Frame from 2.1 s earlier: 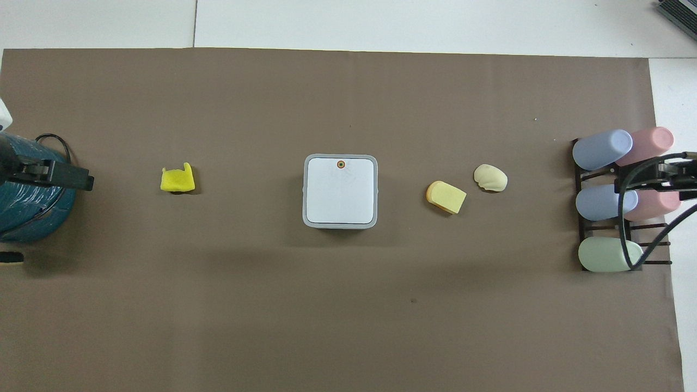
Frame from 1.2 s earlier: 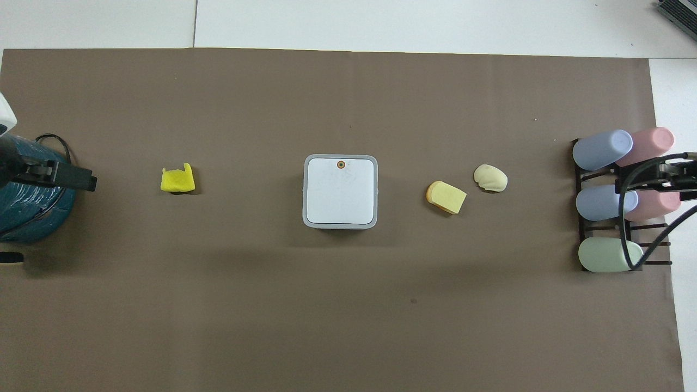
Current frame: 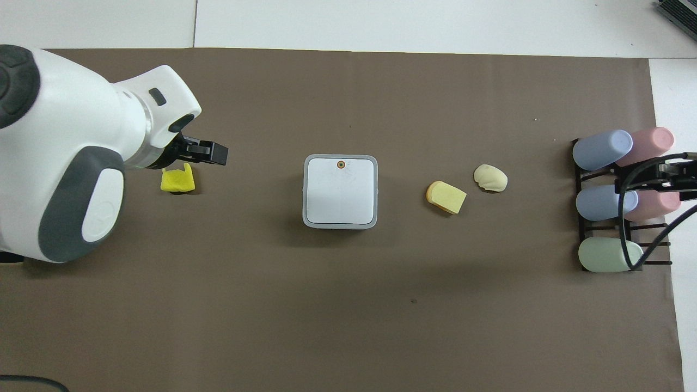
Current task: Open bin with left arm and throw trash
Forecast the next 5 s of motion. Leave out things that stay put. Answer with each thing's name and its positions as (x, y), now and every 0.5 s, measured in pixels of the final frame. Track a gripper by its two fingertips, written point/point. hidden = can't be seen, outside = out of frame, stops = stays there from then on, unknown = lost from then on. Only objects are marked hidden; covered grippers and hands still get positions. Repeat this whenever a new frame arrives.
white bin lid: (341, 191) (341, 191) (341, 191) (341, 191) (341, 194) (340, 213) stops
bright yellow scrap: (178, 180) hidden hidden (178, 180) (178, 180) (178, 180) (178, 180) (178, 180) (178, 180) (178, 182) (184, 157)
pale yellow wedge: (445, 197) (445, 197) (445, 197) (445, 197) (445, 197) (445, 197) (445, 197) (446, 197) (443, 184) (431, 155) (359, 169)
left gripper: (227, 151)/(225, 161) (274, 149)/(274, 159) (312, 155)/(310, 165) (353, 167)/(351, 175) (351, 176)/(350, 184) (305, 201)/(304, 211) (229, 169)/(228, 177) (208, 167)/(208, 177) (200, 169)/(200, 179) (190, 172)/(190, 183) (198, 145)/(198, 157)
right gripper: (616, 172)/(616, 187) (616, 172)/(616, 187) (618, 173)/(618, 188) (625, 174)/(625, 190) (601, 167)/(601, 182) (491, 161)/(492, 173) (430, 196)/(432, 208) (433, 198)/(435, 210) (432, 180)/(434, 194) (426, 145)/(429, 166) (355, 155)/(359, 179)

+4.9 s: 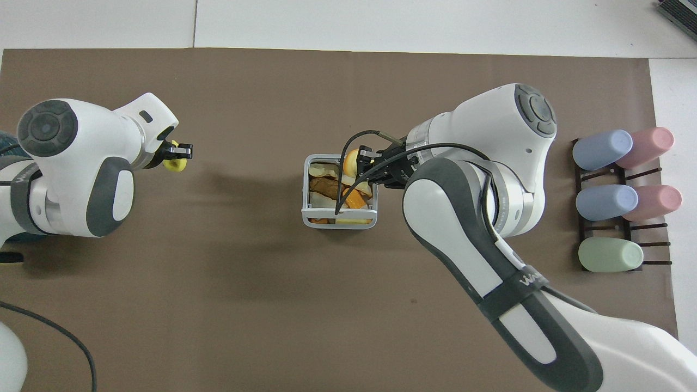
bright yellow scrap: (174, 158) (242, 153) (290, 162) (324, 177) (329, 178) stops
pale yellow wedge: (359, 166) (357, 191) (357, 196) stops
cream-colored lump: hidden hidden hidden (490, 177) (490, 177) (486, 176) (470, 166) (421, 158) (350, 177) stops
left gripper: (188, 146)/(188, 158) (256, 138)/(256, 151) (304, 147)/(304, 160) (329, 163)/(329, 175) (297, 161)/(296, 173) (225, 152)/(224, 164) (153, 151)/(151, 163) (96, 150)/(95, 162) (82, 157)/(81, 167) stops
right gripper: (358, 154)/(362, 177) (336, 163)/(343, 185) (376, 142)/(380, 159) (449, 134)/(451, 148) (474, 170)/(473, 183) (479, 176)/(479, 188) (461, 162)/(466, 173) (410, 145)/(413, 158) (335, 160)/(337, 174) (342, 154)/(345, 168) (399, 131)/(400, 143)

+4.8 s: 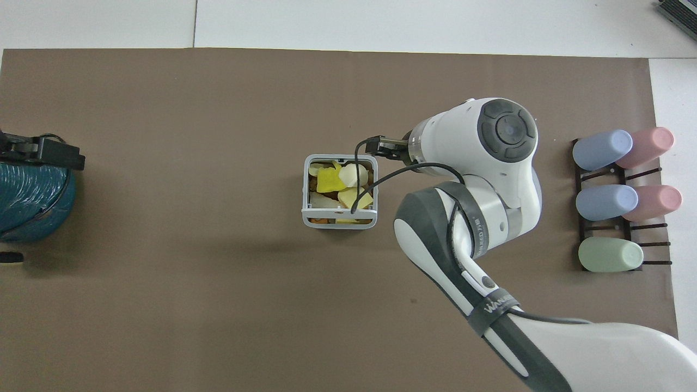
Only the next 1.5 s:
right gripper: (366, 140)/(367, 152) (443, 118)/(444, 131) (514, 123)/(515, 137) (625, 179)/(626, 191)

